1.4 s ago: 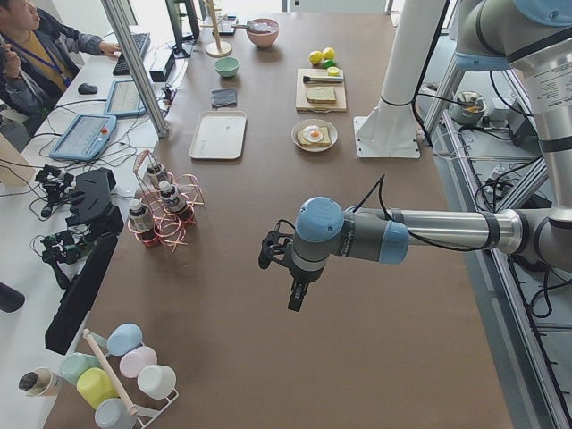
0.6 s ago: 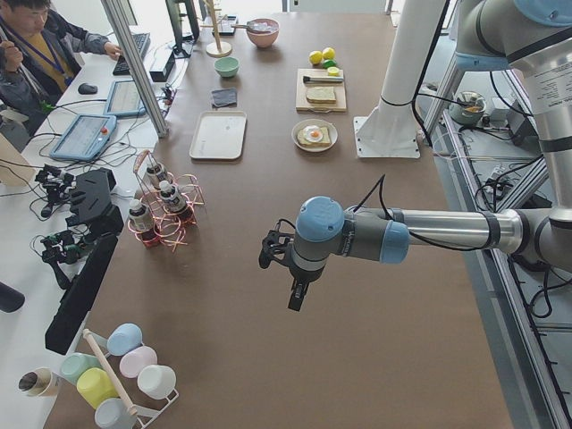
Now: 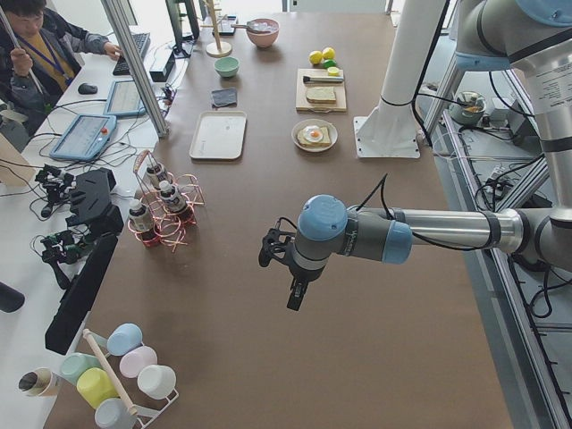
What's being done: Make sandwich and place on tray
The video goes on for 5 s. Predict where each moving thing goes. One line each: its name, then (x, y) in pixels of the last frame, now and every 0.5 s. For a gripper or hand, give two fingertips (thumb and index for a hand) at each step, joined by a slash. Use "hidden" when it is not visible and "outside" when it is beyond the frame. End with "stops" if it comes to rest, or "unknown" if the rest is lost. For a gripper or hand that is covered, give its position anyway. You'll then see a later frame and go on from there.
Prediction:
hand on the left: (21, 50)/(22, 55) (19, 51)/(21, 56) (18, 51)/(19, 57) (16, 52)/(17, 57) (19, 51)/(20, 56) (21, 49)/(22, 55) (23, 49)/(24, 54) (24, 51)/(25, 56) (26, 51)/(27, 57) (30, 51)/(31, 56) (32, 50)/(33, 56)
robot's right gripper: (296, 5)/outside (293, 7)/outside (291, 19)/(289, 13) (295, 42)/(294, 37) (302, 63)/(302, 57) (308, 81)/(309, 76) (315, 92)/(315, 87) (317, 95)/(318, 90) stops

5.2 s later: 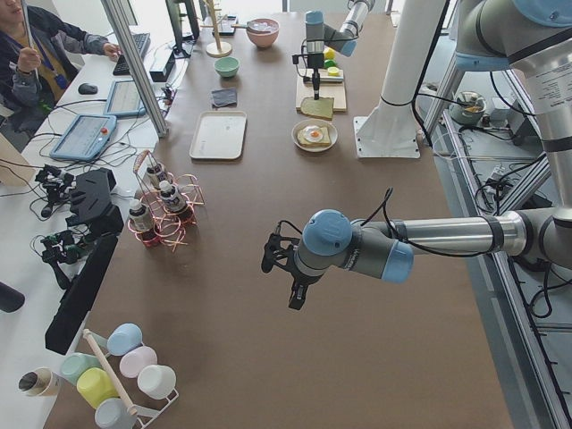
plain bread slice: (317, 107) (316, 115) (315, 123) (315, 131) (315, 131) (315, 131) hidden hidden (316, 131) stops
robot's left gripper: (293, 301)/(301, 269) (293, 300)/(301, 269) (293, 300)/(301, 269) (294, 301)/(302, 269) (289, 282)/(293, 252) (285, 232)/(287, 205) (297, 182)/(297, 160) (308, 161)/(307, 142) (316, 156)/(315, 142) (321, 155)/(320, 147) (321, 156)/(320, 149)
robot's right gripper: (315, 105)/(315, 105) (315, 125)/(315, 125) (313, 129)/(313, 128) (311, 128)/(310, 127) (309, 124)/(307, 121) (296, 104)/(296, 100) (285, 81)/(287, 77) (287, 63)/(288, 58) (290, 55)/(290, 50) stops

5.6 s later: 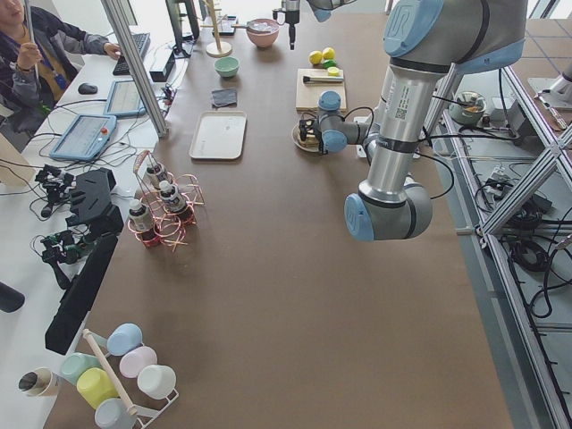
plain bread slice: (316, 131) (314, 129) (313, 127) (295, 126) (266, 126) (237, 125) (222, 126) (218, 126) stops
round white plate: (315, 135) (313, 133) (312, 130) (294, 129) (265, 129) (237, 129) (222, 129) (218, 131) stops
bread slice with fried egg: (314, 136) (313, 134) (311, 131) (294, 130) (265, 130) (236, 130) (222, 130) (217, 132) stops
robot's left gripper: (321, 157)/(320, 150) (320, 151)/(320, 151) (319, 149)/(319, 148) (305, 142)/(305, 141) (275, 140)/(275, 140) (240, 145)/(240, 145) (223, 146)/(223, 146) (218, 148)/(218, 147) (216, 149)/(217, 138) (228, 159)/(229, 140) (247, 173)/(251, 154)
robot's right gripper: (292, 51)/(292, 46) (292, 51)/(292, 46) (293, 52)/(292, 46) (293, 52)/(292, 46) (292, 51)/(292, 46) (292, 51)/(291, 45) (292, 51)/(291, 45) (293, 51)/(292, 45) (293, 51)/(292, 46) (291, 50)/(290, 45) (288, 40)/(287, 33)

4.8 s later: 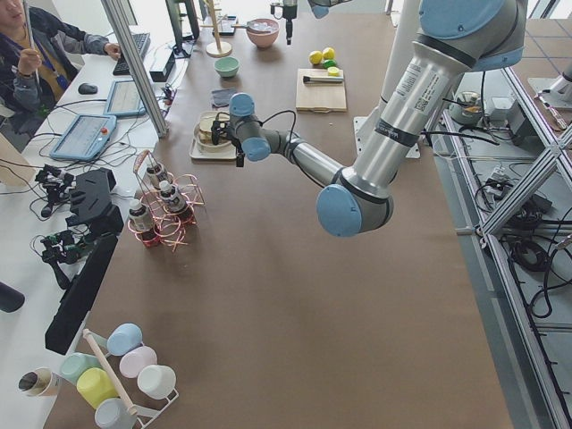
robot's left gripper: (240, 167)/(242, 148) (251, 188)/(258, 170) (252, 243)/(264, 222) (267, 289)/(279, 261) (273, 301)/(284, 272) (277, 308)/(287, 279) stops
robot's right gripper: (289, 46)/(288, 40) (287, 29)/(285, 22) (286, 18)/(283, 8) (288, 15)/(285, 5) (289, 12)/(286, 2) (290, 11)/(287, 1) stops

